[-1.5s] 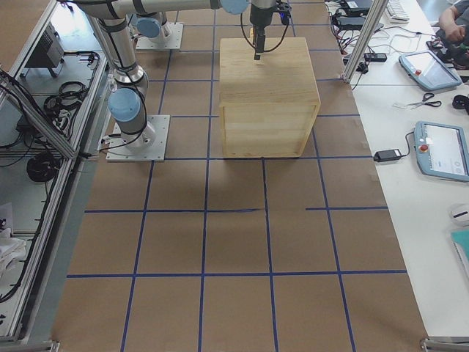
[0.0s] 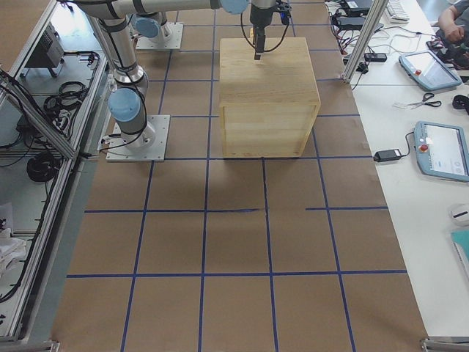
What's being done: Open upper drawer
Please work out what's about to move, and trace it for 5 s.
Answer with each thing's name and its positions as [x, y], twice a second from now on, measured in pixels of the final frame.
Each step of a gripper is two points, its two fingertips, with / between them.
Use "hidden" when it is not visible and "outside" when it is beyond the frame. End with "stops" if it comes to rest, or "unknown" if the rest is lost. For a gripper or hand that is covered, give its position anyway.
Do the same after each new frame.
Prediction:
light wooden drawer: hidden hidden hidden hidden hidden hidden hidden [264, 67] [263, 61] [263, 54] [262, 49]
right gripper: [260, 26]/[260, 18] [261, 38]/[261, 30] [262, 46]/[262, 39] [262, 47]/[262, 41] [262, 49]/[262, 43] [262, 49]/[262, 43] [262, 45]/[262, 40] [262, 41]/[262, 36] [261, 36]/[261, 30] [261, 30]/[261, 24] [261, 25]/[261, 20]

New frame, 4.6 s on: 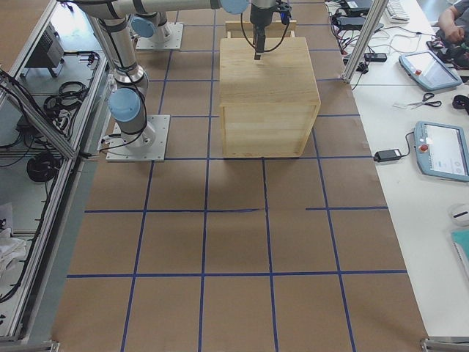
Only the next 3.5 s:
light wooden drawer: [262, 52] [262, 47] [262, 44] stops
right gripper: [261, 28]/[261, 23] [260, 24]/[260, 18] [260, 21]/[260, 15] stops

